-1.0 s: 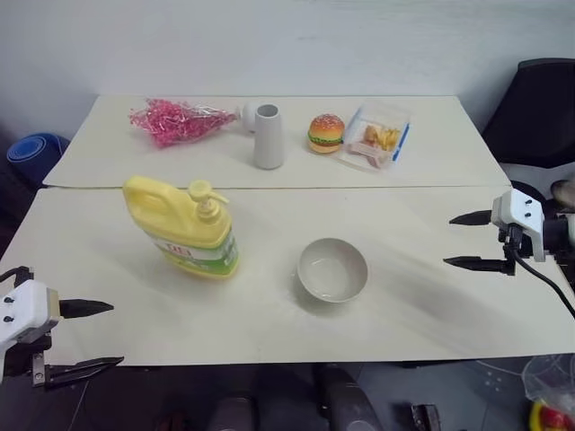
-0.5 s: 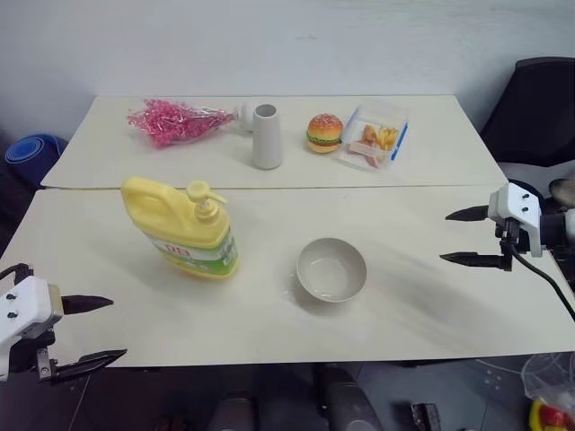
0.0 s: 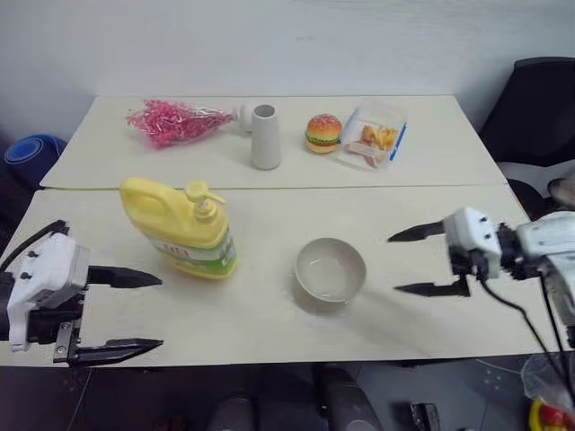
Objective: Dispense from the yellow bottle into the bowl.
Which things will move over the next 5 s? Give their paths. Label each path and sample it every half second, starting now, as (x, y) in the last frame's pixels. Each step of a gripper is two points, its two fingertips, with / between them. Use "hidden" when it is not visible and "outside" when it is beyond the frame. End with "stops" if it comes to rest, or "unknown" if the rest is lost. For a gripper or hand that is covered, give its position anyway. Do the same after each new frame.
beige bowl: (332, 270) (332, 270) (332, 270) (326, 271) (310, 216) (267, 214) (257, 211) (261, 207) (264, 203) (261, 204) (257, 212)
left gripper: (163, 282)/(164, 342) (212, 295)/(200, 360) (211, 293)/(200, 358) (210, 284)/(202, 349) (155, 171)/(158, 213) (167, 160)/(167, 171) (179, 162)/(179, 166) (181, 164)/(181, 169) (188, 174)/(188, 179) (190, 181)/(190, 185) (189, 182)/(188, 187)
right gripper: (387, 240)/(394, 288) (338, 287)/(345, 311) (327, 303)/(334, 324) (326, 300)/(327, 310) (317, 242)/(314, 257) (280, 239)/(278, 254) (270, 234)/(268, 250) (272, 232)/(271, 248) (279, 229)/(278, 246) (277, 231)/(276, 249) (275, 240)/(275, 257)

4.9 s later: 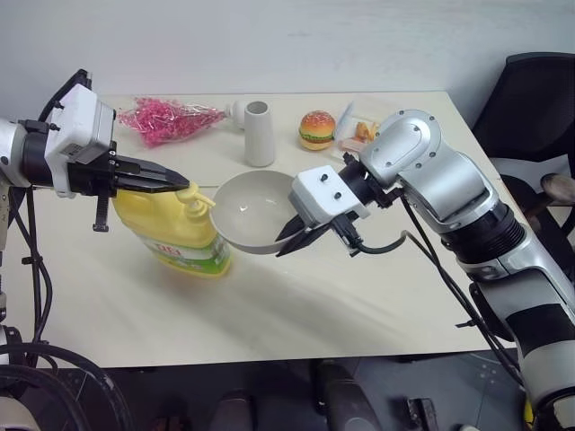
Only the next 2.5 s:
beige bowl: (257, 212) (254, 215) (251, 216) (264, 215) (308, 219) (354, 232)
left gripper: (190, 182)/(189, 187) (187, 182)/(187, 186) (193, 182)/(192, 188) (185, 143)/(186, 168) (160, 142)/(167, 192) (166, 224)/(181, 281)
right gripper: (275, 240)/(276, 257) (272, 243)/(273, 260) (270, 245)/(271, 261) (280, 243)/(281, 259) (312, 243)/(309, 257) (341, 251)/(337, 261)

